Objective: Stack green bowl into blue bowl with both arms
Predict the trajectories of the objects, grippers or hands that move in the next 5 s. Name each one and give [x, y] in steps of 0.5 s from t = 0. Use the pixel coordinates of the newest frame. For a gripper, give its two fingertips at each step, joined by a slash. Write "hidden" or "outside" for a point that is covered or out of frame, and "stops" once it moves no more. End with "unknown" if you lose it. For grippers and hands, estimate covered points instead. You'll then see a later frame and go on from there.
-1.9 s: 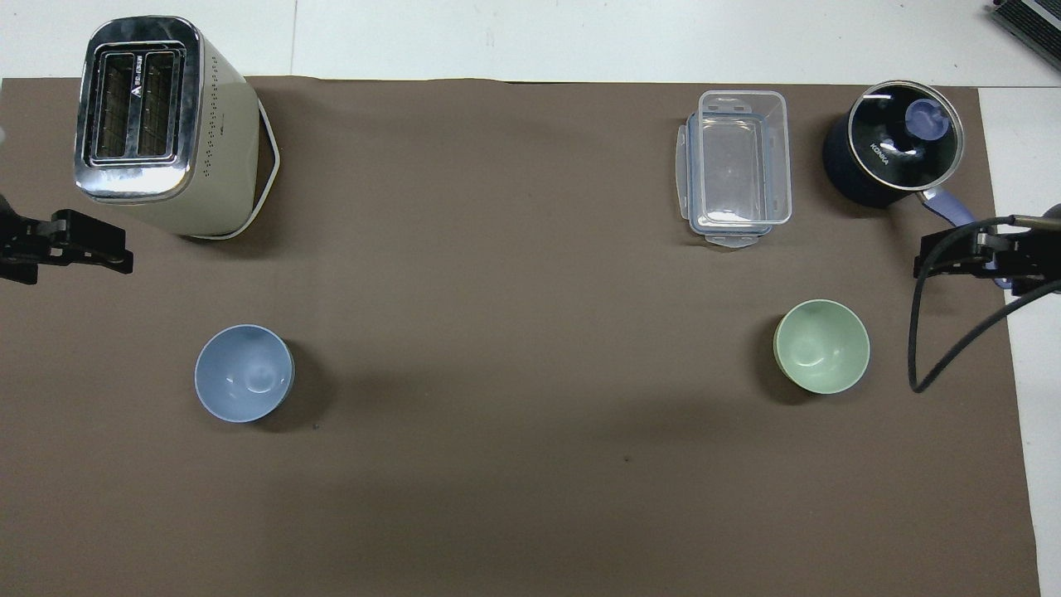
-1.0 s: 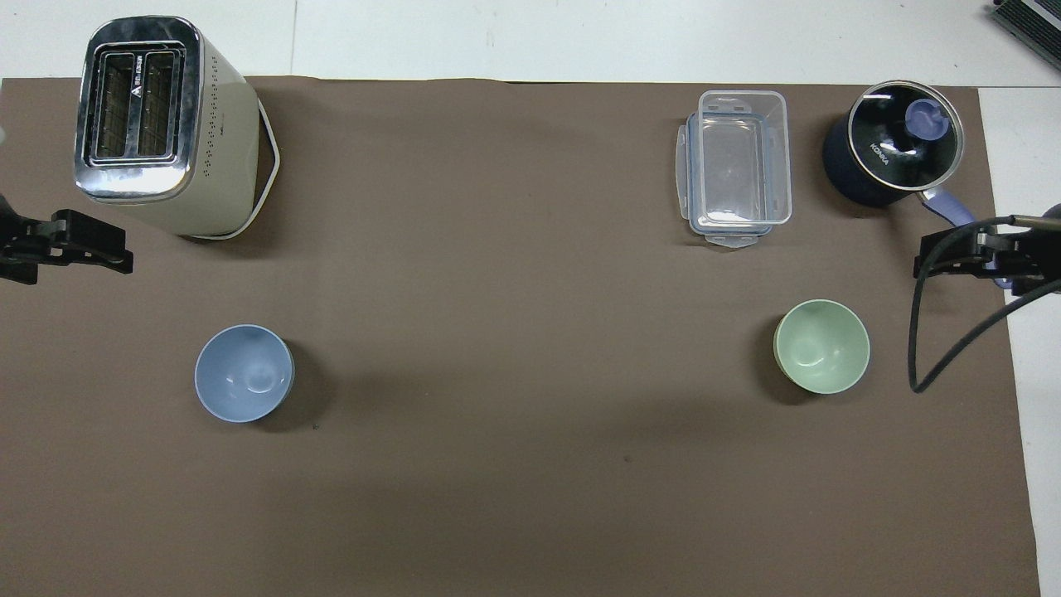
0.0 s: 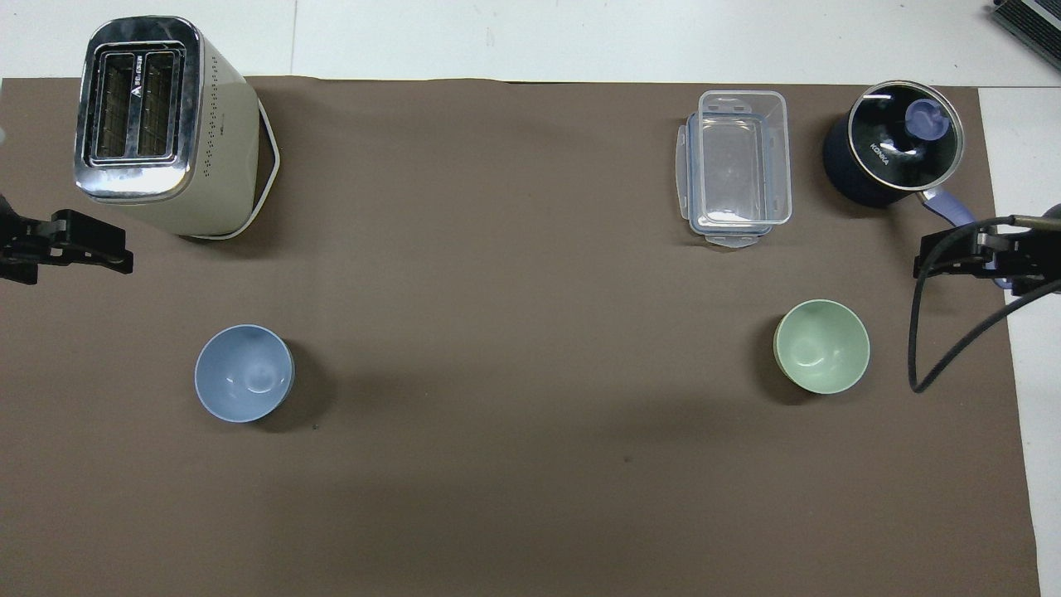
blue bowl: [244, 373] [244, 373] [244, 373] [244, 373] [244, 373] [244, 373] [244, 373] [244, 359] [285, 349] [387, 350] [477, 365]
robot's left gripper: [120, 261]/[30, 272] [120, 261]/[30, 272] [120, 261]/[30, 272] [121, 261]/[30, 273] [158, 300]/[75, 306] [201, 338]/[133, 342] [229, 358]/[183, 360] [206, 357]/[202, 357] [231, 344]/[227, 344] [343, 342]/[339, 342] [446, 362]/[443, 362]

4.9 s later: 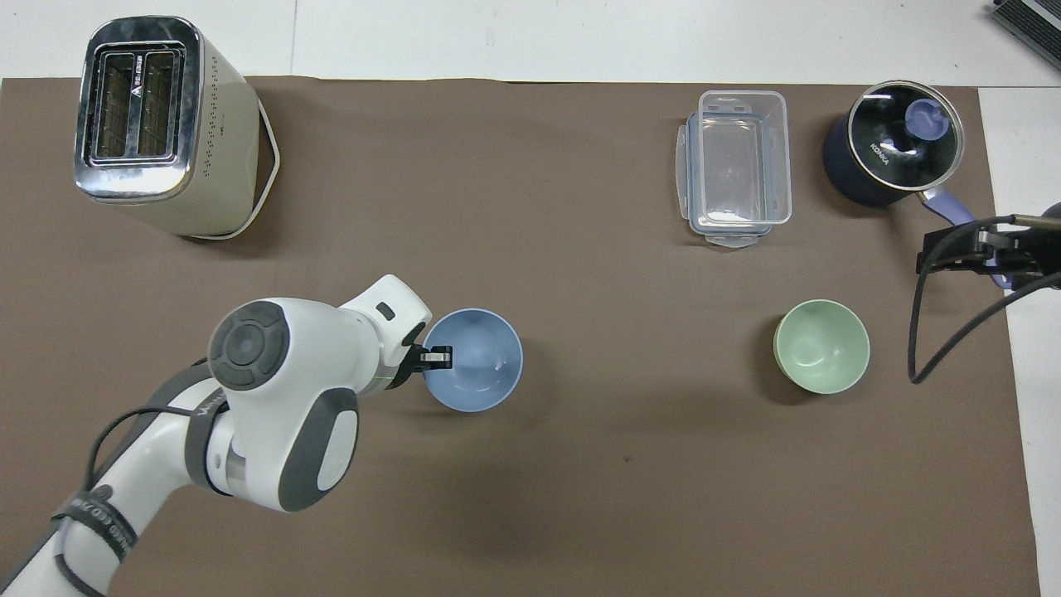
blue bowl: [471, 360] [498, 381] stops
green bowl: [822, 347] [822, 347] [822, 347] [822, 347] [822, 347] [817, 338] [799, 331] [741, 335] [588, 354] [512, 354] [496, 358]
robot's left gripper: [431, 356]/[428, 356] [463, 372]/[448, 372] [423, 314]/[363, 321] [276, 264]/[209, 271] [152, 274]/[62, 273] [140, 276]/[46, 275] stops
robot's right gripper: [1016, 279]/[925, 264] [999, 277]/[917, 272] [932, 304]/[867, 300] [887, 329]/[830, 327] [875, 334]/[828, 332] [864, 333]/[841, 332] [855, 333]/[852, 332] [799, 332]/[796, 332] [636, 358]/[633, 358] [552, 359]/[550, 358] [551, 365]/[548, 364]

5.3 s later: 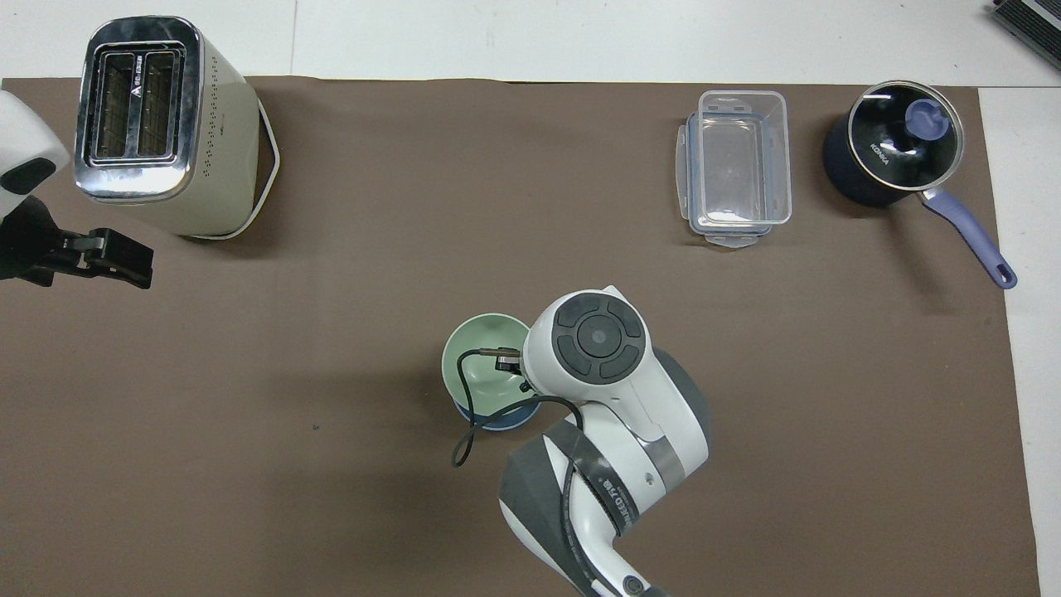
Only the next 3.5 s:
robot's right gripper: [543, 371]/[541, 371] [550, 385]/[547, 385] [554, 387]/[533, 383] [635, 357]/[567, 341] [815, 290]/[739, 274] [933, 247]/[844, 234] [982, 249]/[886, 237] [971, 261]/[877, 250]

